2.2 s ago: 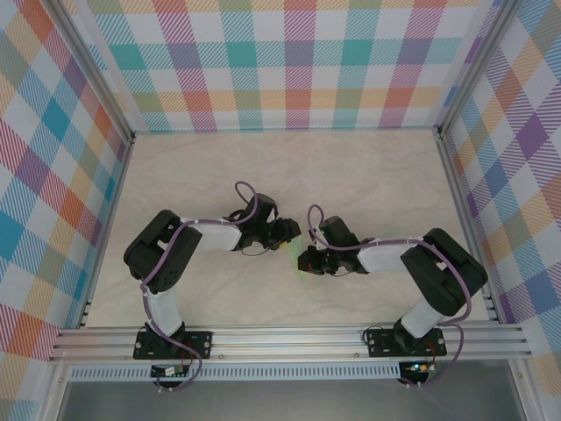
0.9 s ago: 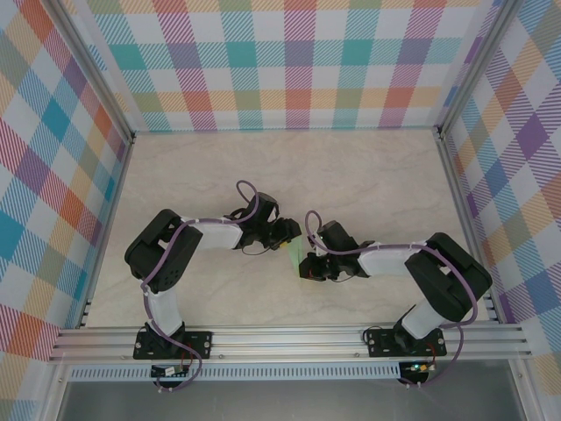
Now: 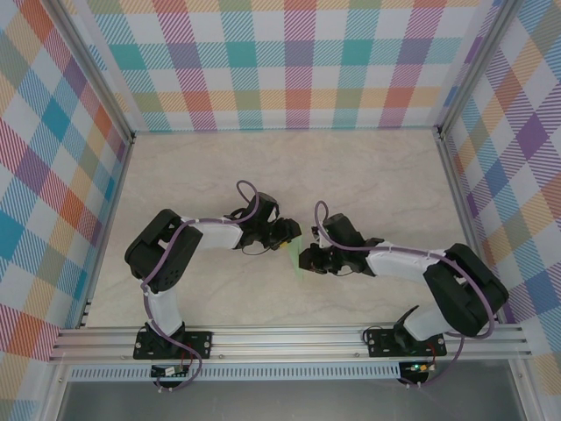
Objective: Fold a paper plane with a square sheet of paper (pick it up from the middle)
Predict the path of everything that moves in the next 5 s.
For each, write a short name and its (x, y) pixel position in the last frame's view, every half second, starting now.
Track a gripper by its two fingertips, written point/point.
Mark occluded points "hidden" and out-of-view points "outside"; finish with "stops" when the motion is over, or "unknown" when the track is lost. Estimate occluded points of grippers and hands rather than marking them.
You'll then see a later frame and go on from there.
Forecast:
robot's right gripper: (297, 265)/(300, 266) (292, 267)/(293, 267) (296, 271)/(296, 272) (300, 279)/(301, 280) (301, 271)/(303, 272) (292, 262)/(294, 263) (296, 268)/(298, 269) (298, 276)/(300, 277) (294, 268)/(294, 268) (299, 283)/(300, 283) (296, 265)/(298, 266)

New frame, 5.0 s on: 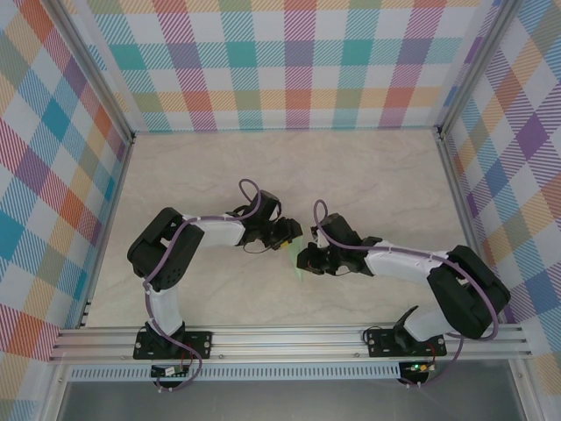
robot's left gripper: (292, 242)/(301, 236) (292, 242)/(302, 236) (292, 239)/(304, 233) (291, 239)/(302, 234) (289, 240)/(300, 236) (287, 231)/(297, 227) (285, 220)/(295, 215) (277, 208)/(286, 203) (295, 227)/(301, 224) (294, 234)/(299, 231) (294, 234)/(299, 231)
robot's right gripper: (296, 266)/(298, 266) (292, 261)/(293, 262) (293, 262)/(294, 262) (294, 262)/(294, 262) (294, 263)/(294, 263) (294, 263)/(294, 263) (294, 263)/(294, 263) (294, 263)/(294, 263) (294, 263)/(294, 263) (292, 259)/(293, 260) (289, 255)/(290, 256)

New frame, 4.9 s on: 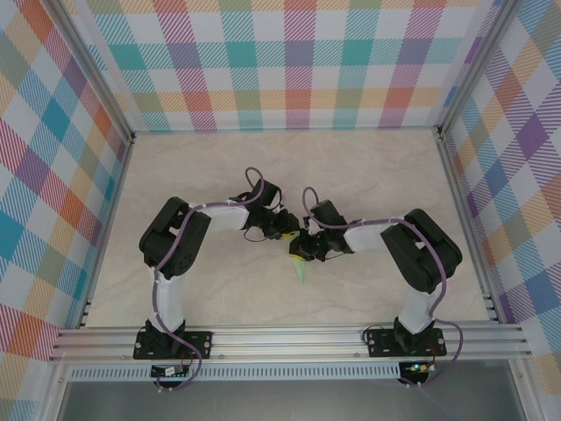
robot's left gripper: (294, 234)/(299, 231) (294, 234)/(299, 231) (294, 234)/(299, 231) (294, 234)/(299, 231) (294, 234)/(299, 231) (294, 234)/(299, 231) (294, 234)/(299, 231) (294, 234)/(299, 231) (294, 234)/(299, 231) (292, 233)/(302, 230) (281, 230)/(298, 228)
robot's right gripper: (289, 255)/(290, 255) (294, 268)/(296, 269) (297, 268)/(299, 269) (297, 278)/(300, 279) (303, 284)/(305, 285) (291, 266)/(294, 267) (291, 266)/(294, 267) (295, 272)/(298, 274) (301, 282)/(305, 284) (315, 266)/(324, 269) (328, 256)/(342, 262)

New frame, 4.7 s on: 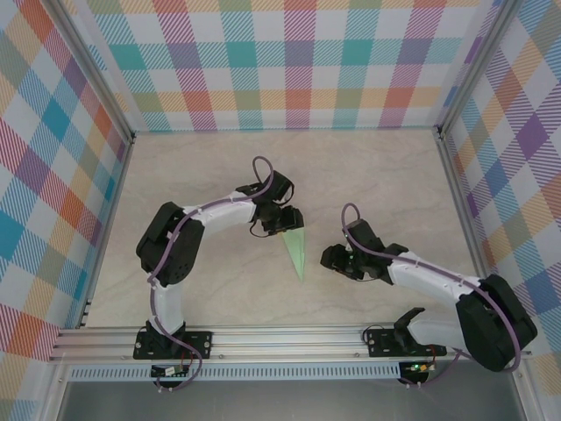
robot's left gripper: (286, 230)/(300, 227) (277, 235)/(295, 234) (273, 240)/(291, 237) (274, 241)/(293, 238) (281, 237)/(299, 235) (279, 242)/(294, 240) (279, 243)/(281, 243) stops
robot's right gripper: (323, 262)/(335, 267) (328, 257)/(342, 264) (323, 243)/(339, 253) (325, 247)/(340, 257) (325, 239)/(340, 249) (322, 244)/(337, 254) (310, 243)/(323, 252) (298, 249)/(311, 256) (290, 256)/(302, 260) (287, 256)/(298, 260) (286, 258)/(296, 261)

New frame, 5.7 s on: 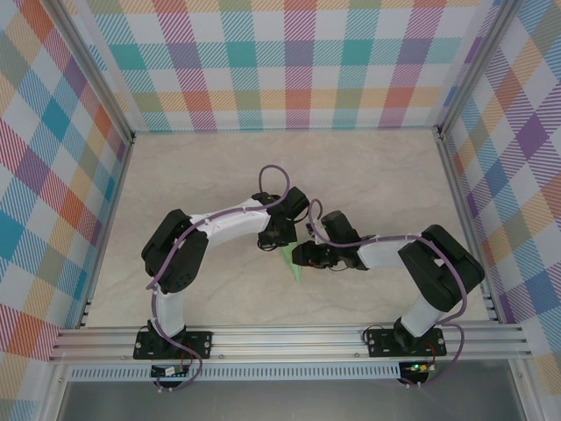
green paper plane: (291, 250) (290, 249) (290, 249) (295, 244) (301, 240) (307, 240) (313, 241) (316, 241) (315, 239) stops
robot's left gripper: (280, 242)/(280, 242) (280, 242)/(280, 242) (280, 243)/(280, 243) (279, 242)/(282, 242) (260, 230)/(272, 227) (243, 241)/(255, 236) stops
robot's right gripper: (290, 260)/(298, 261) (287, 263)/(295, 263) (291, 262)/(295, 262) (292, 261)/(293, 261) (308, 239)/(309, 239) (314, 247)/(315, 247) (312, 251)/(316, 251) (309, 247)/(316, 246) (310, 246)/(316, 246) (308, 241)/(316, 240) (310, 240)/(315, 239)

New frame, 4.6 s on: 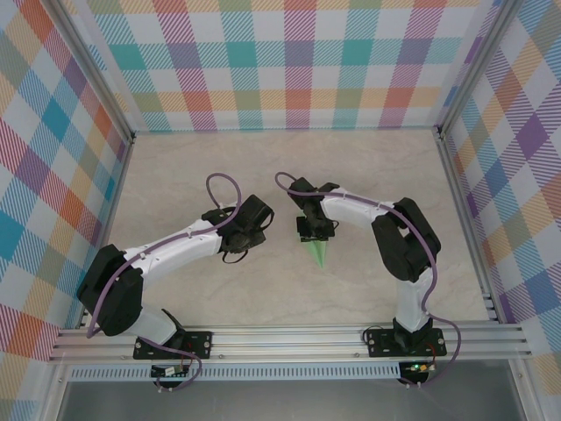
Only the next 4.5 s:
green paper plane: (315, 237) (315, 236) (311, 231) (305, 213) (302, 206) stops
robot's left gripper: (242, 240)/(254, 235) (242, 240)/(254, 235) (242, 240)/(254, 235) (238, 239)/(250, 234) (235, 236)/(247, 230) (234, 235)/(246, 230) (228, 233)/(241, 229) (196, 230)/(227, 220) (165, 231)/(198, 219) (154, 226)/(187, 214)
robot's right gripper: (308, 239)/(316, 239) (311, 239)/(315, 239) (309, 230)/(311, 230) (301, 207)/(302, 207) (300, 211)/(303, 211) (297, 206)/(307, 206) (318, 175)/(339, 176) (388, 205)/(422, 212) (376, 217)/(407, 220) (367, 208)/(397, 207)

